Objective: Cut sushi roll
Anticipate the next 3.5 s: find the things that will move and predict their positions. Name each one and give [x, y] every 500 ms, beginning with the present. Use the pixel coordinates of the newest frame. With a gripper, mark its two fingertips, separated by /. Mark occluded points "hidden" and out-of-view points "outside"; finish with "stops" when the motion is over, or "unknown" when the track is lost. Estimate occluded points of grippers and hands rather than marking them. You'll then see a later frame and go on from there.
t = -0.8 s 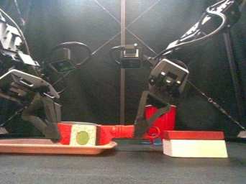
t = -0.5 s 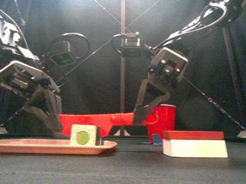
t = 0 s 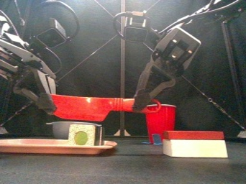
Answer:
red toy knife: [98, 107] [98, 108] [98, 109] [98, 115] [97, 121] [97, 131] [98, 133] [98, 133]
left gripper: [52, 114]/[56, 111] [51, 116]/[55, 114] [49, 119]/[53, 116] [48, 125]/[52, 122] [46, 132]/[50, 129] [46, 141]/[50, 138] [46, 143]/[50, 141] [47, 143]/[51, 140]
right gripper: [136, 112]/[138, 109] [136, 112]/[138, 109] [137, 112]/[138, 109] [137, 118]/[138, 115] [137, 125]/[138, 122] [137, 136]/[139, 133] [138, 139]/[139, 136] [137, 138]/[139, 135]

